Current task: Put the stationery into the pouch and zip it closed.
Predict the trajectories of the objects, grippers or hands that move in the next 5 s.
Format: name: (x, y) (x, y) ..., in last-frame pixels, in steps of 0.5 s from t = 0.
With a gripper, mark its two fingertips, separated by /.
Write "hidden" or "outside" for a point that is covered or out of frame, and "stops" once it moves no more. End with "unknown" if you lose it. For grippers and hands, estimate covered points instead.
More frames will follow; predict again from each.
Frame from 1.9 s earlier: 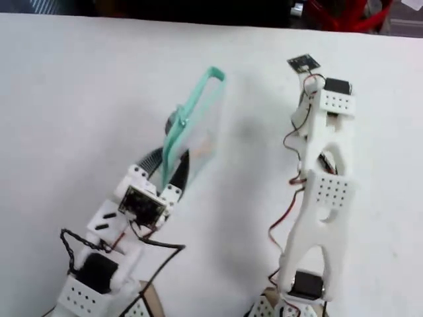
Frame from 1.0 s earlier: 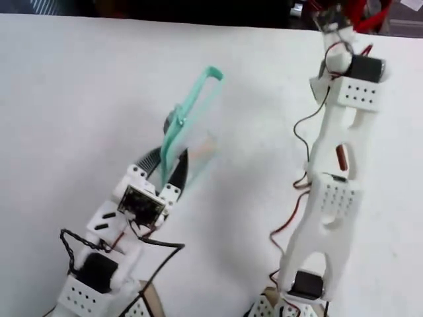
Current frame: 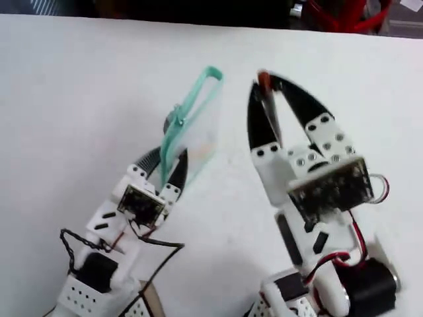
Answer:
mesh zipper pouch with teal trim: (190, 130) (190, 130) (190, 130) (190, 130) (190, 131) (193, 133) (206, 141) (218, 150) (223, 154) stops
dark pen with red ends: (272, 112) (222, 80) (197, 74) hidden hidden hidden hidden hidden hidden hidden hidden
left gripper: (163, 146)/(187, 148) (163, 146)/(187, 148) (163, 146)/(187, 149) (163, 147)/(187, 149) (163, 147)/(187, 149) (166, 148)/(189, 153) (179, 158)/(200, 165) (191, 167)/(210, 178) (196, 171)/(215, 185) (198, 172)/(217, 186) (201, 170)/(217, 184)
right gripper: (255, 81)/(270, 73) (201, 50)/(217, 43) (174, 47)/(190, 39) (186, 68)/(214, 50) (182, 80)/(226, 53) (165, 95)/(212, 71) (175, 115)/(221, 88) (186, 136)/(231, 105) (187, 155)/(225, 127) (195, 165)/(218, 148) (217, 150)/(227, 143)

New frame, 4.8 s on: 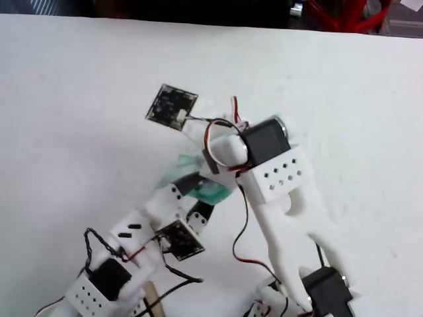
mesh zipper pouch with teal trim: (226, 157) (222, 151) (219, 144) (217, 140) (215, 136) (215, 134) (205, 130) (197, 127) (191, 111) (212, 104) (234, 96)
left gripper: (201, 172)/(219, 188) (201, 166)/(214, 179) (201, 161)/(210, 171) (199, 158)/(209, 167) (197, 156)/(207, 163) (198, 157)/(207, 168) (182, 154)/(194, 158) (171, 153)/(182, 157) (167, 136)/(178, 141) (199, 121)/(207, 127) (231, 106)/(237, 114)
right gripper: (210, 165)/(220, 158) (226, 127)/(236, 120) (241, 92)/(251, 86) (252, 67)/(263, 62) (264, 42)/(274, 39) (268, 43)/(280, 39) (294, 75)/(357, 61) (312, 127)/(365, 122) (306, 167)/(345, 166) (310, 170)/(347, 172) (315, 174)/(349, 177)

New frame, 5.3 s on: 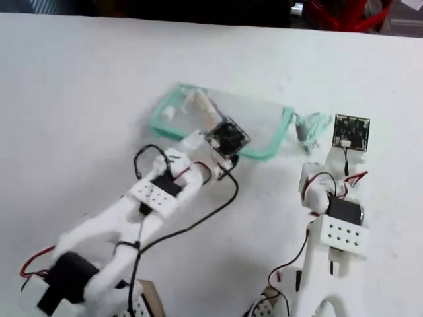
mesh zipper pouch with teal trim: (221, 123) (221, 134) (221, 138) stops
dark pen with red ends: (225, 120) (230, 129) (232, 133) stops
left gripper: (229, 148)/(238, 155) (224, 139)/(235, 140) (153, 118)/(164, 118) (36, 88)/(47, 91) (3, 215)/(5, 218) (0, 276)/(3, 276) (63, 177)/(68, 178) (91, 169)/(98, 170) (107, 192)/(114, 194) (113, 202)/(121, 204) (113, 204)/(121, 206)
right gripper: (316, 174)/(350, 177) (316, 175)/(350, 178) (301, 162)/(329, 163) (276, 139)/(295, 137) (310, 189)/(329, 182) (332, 257)/(355, 249) (301, 187)/(318, 181) (280, 184)/(297, 179) (265, 206)/(283, 201) (259, 216)/(278, 210) (259, 216)/(278, 210)

